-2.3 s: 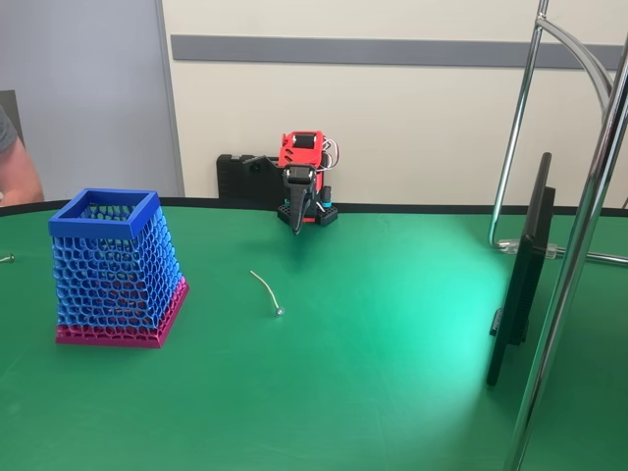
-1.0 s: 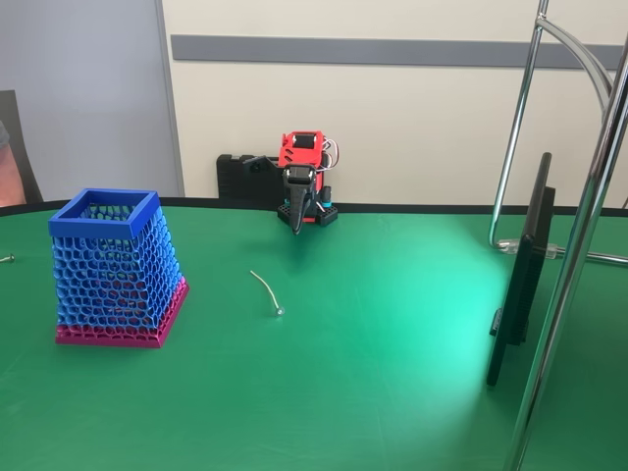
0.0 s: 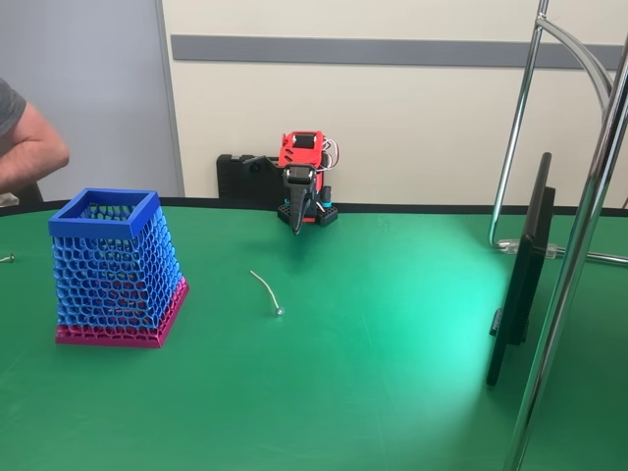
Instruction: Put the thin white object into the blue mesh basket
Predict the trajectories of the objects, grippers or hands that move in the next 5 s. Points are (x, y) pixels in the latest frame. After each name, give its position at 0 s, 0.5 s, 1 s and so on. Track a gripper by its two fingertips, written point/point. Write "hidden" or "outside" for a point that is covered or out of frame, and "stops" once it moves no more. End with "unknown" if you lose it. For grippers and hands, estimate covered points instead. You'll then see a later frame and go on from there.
gripper: (295, 235)/(295, 235) (295, 235)/(295, 235) (296, 235)/(296, 235) (298, 224)/(298, 224) (292, 216)/(292, 216) (292, 237)/(292, 237) (292, 266)/(292, 266) (292, 285)/(282, 287) (287, 296)/(275, 298) (281, 305)/(268, 307) (278, 309)/(269, 310)

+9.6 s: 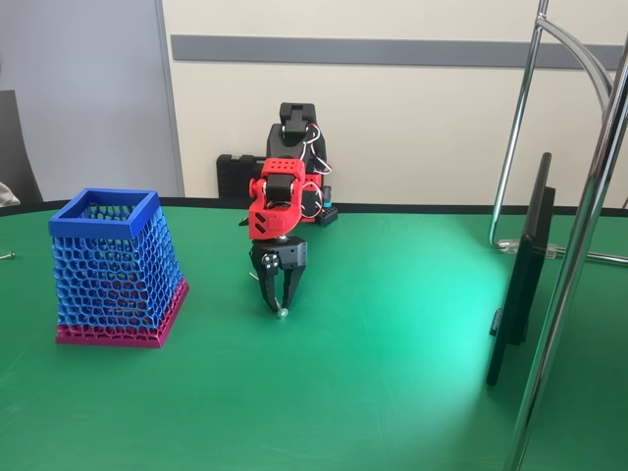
thin white stem with round head: (269, 293) (269, 293) (266, 294) (268, 279) (234, 231) (181, 190) (138, 193) (94, 196) (109, 264) (113, 281) (113, 281)
gripper: (283, 313)/(275, 314) (283, 315)/(272, 317) (281, 313)/(280, 313) (295, 302)/(294, 302) (272, 246)/(271, 245) (193, 176)/(192, 174) (120, 175)/(118, 174) (91, 184)/(77, 173) (102, 162)/(85, 145) (151, 161)/(135, 141) (245, 195)/(236, 176)

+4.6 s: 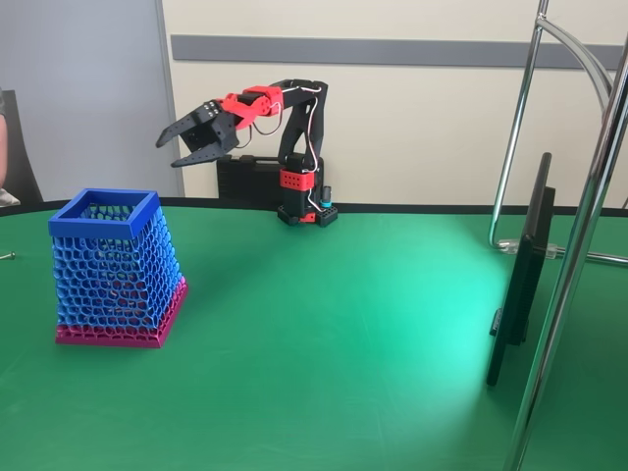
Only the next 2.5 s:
gripper: (168, 166)/(152, 145) (258, 200)/(251, 182) (284, 230)/(284, 230) (291, 233)/(291, 232) (298, 230)/(298, 230) (300, 236)/(300, 236)

